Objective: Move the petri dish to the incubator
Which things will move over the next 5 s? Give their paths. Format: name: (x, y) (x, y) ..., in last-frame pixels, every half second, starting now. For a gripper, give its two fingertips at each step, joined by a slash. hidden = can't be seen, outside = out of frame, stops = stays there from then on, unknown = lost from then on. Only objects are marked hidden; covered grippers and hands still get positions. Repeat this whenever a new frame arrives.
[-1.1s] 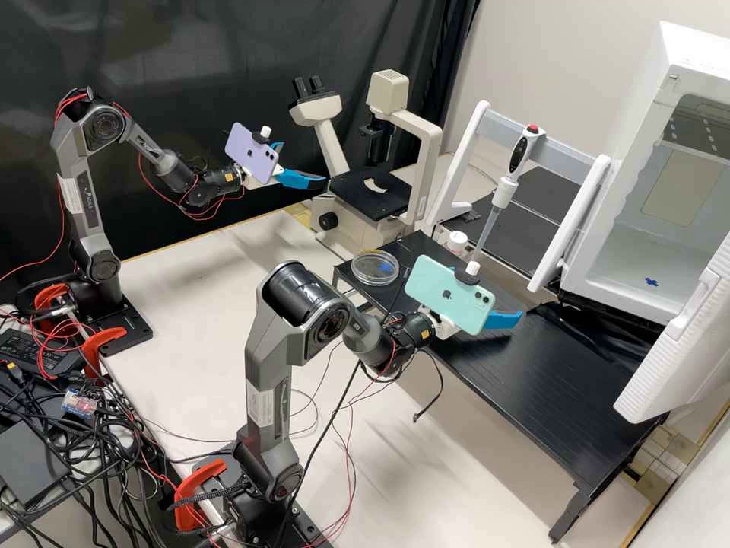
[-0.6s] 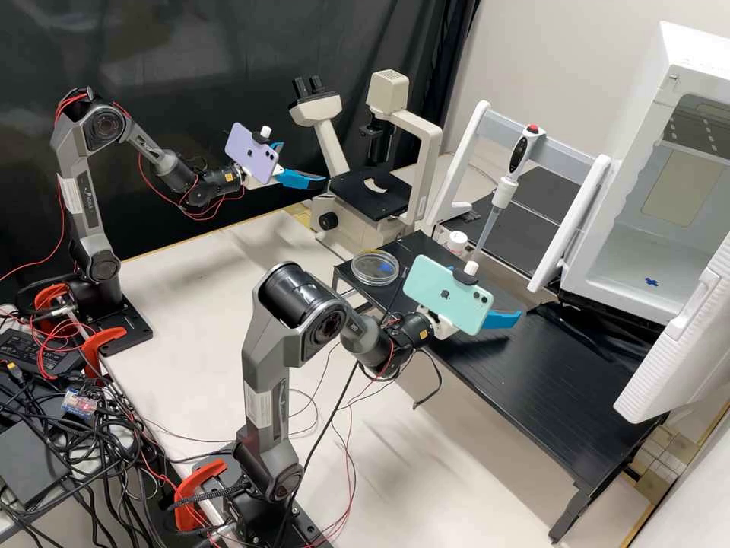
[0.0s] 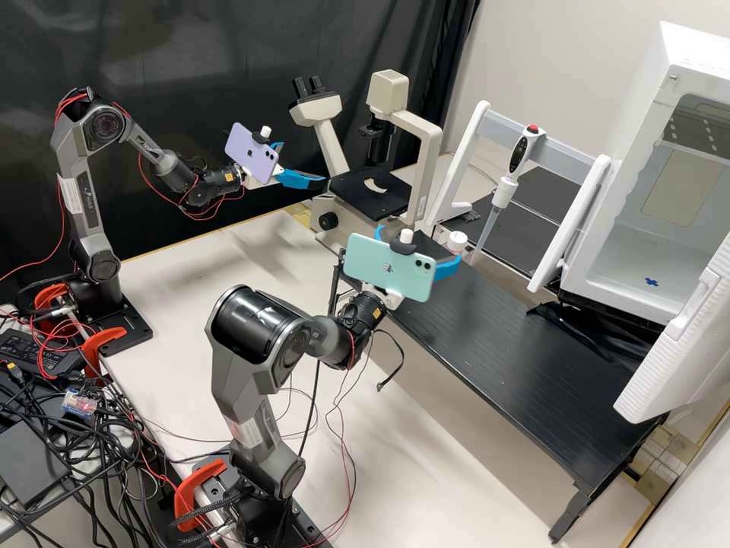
clear petri dish: hidden hidden hidden (387, 266) (397, 268) (400, 268) (400, 268) (401, 268) (403, 269) (418, 275) (479, 288)
robot's right gripper: (454, 262)/(387, 235) (420, 276)/(354, 258) (411, 278)/(369, 264) (416, 277)/(375, 261) (421, 281)/(380, 263) (421, 281)/(381, 263) (436, 288)/(372, 263) (423, 289)/(383, 273) (425, 290)/(384, 273) (427, 290)/(386, 273) (500, 312)/(460, 284)

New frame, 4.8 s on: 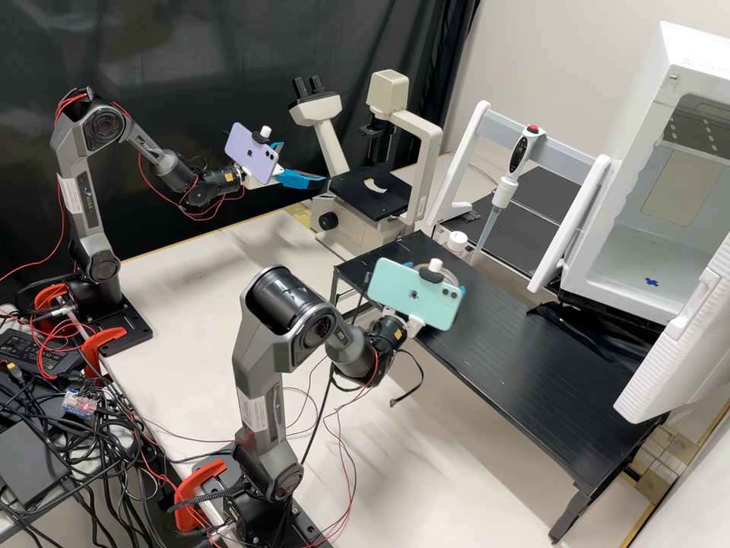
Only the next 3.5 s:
clear petri dish: (437, 283) (543, 296) hidden hidden (651, 276) (658, 280) stops
robot's right gripper: (460, 295)/(419, 274) (566, 315)/(525, 283) (661, 327)/(621, 287) (683, 302)/(643, 267) (693, 305)/(629, 258) (681, 317)/(619, 270) (667, 332)/(606, 277) (612, 331)/(548, 274)

